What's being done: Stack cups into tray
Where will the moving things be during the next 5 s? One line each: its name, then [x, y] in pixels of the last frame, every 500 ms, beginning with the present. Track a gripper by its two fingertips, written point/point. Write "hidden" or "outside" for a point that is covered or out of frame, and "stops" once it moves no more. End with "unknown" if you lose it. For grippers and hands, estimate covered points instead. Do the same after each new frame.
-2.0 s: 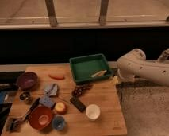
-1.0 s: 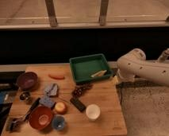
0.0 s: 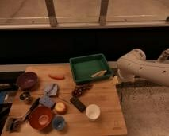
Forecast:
robot's right gripper: [113, 84]/[129, 80] [108, 83]/[123, 77] [92, 79]/[105, 71] [72, 82]/[85, 70] [69, 84]/[82, 71] [66, 82]/[79, 69] [49, 78]/[60, 65] [36, 79]/[46, 65] [35, 80]/[45, 66] [26, 90]/[36, 76] [23, 93]/[33, 79]

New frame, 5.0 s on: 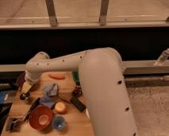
small shiny metal cup: [26, 97] [26, 97] [26, 97] [26, 97] [26, 97] [26, 97] [25, 97] [25, 97] [24, 98] [28, 95] [32, 92]
purple bowl: [27, 81] [27, 81] [27, 81] [27, 81] [27, 81] [27, 80] [26, 78] [25, 78] [26, 76] stops
robot's right gripper: [23, 93]/[33, 79] [22, 95]/[31, 82] [23, 96]/[32, 83] [23, 97]/[33, 84] [24, 99]/[34, 86] [22, 98]/[32, 85] [21, 99]/[31, 87] [21, 100]/[30, 88] [24, 95]/[26, 92] [25, 93]/[26, 92] [31, 89]/[32, 88]

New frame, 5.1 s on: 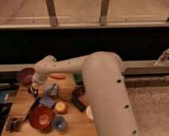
small shiny metal cup: [33, 92] [41, 86] [44, 87] [45, 96] [50, 107] [51, 114] [52, 114] [50, 113] [51, 117] [54, 120] [55, 121]
robot's right gripper: [34, 89]/[34, 88] [44, 83]/[44, 82] [45, 84]/[46, 83] [47, 92]/[47, 91] [52, 102]/[53, 101] [54, 109]/[55, 108] [54, 109]/[55, 108] [52, 108]/[53, 107] [54, 112]/[55, 111] [56, 115]/[57, 113] [57, 116]/[58, 115]

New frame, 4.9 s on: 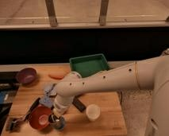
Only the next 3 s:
small shiny metal cup: [55, 121] [57, 120] [59, 120] [61, 120] stops
robot's right gripper: [57, 116]/[58, 115] [55, 119]/[63, 111] [53, 123]/[67, 107] [52, 122]/[66, 107] [52, 125]/[66, 109] [56, 123]/[70, 109] [58, 120]/[71, 106]

